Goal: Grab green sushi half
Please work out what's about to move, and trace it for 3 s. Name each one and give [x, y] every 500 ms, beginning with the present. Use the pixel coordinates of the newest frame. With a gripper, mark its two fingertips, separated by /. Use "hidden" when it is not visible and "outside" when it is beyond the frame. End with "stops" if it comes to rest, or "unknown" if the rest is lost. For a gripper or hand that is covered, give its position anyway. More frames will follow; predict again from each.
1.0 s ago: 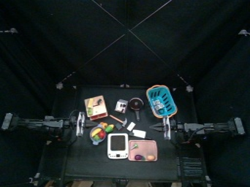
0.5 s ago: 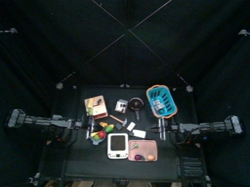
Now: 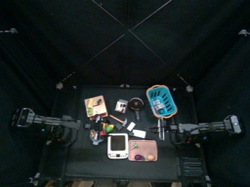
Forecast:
left gripper: [111, 123]/[108, 132] [114, 123]/[111, 132] [118, 123]/[114, 132] [121, 123]/[115, 131] [120, 123]/[116, 130] stops

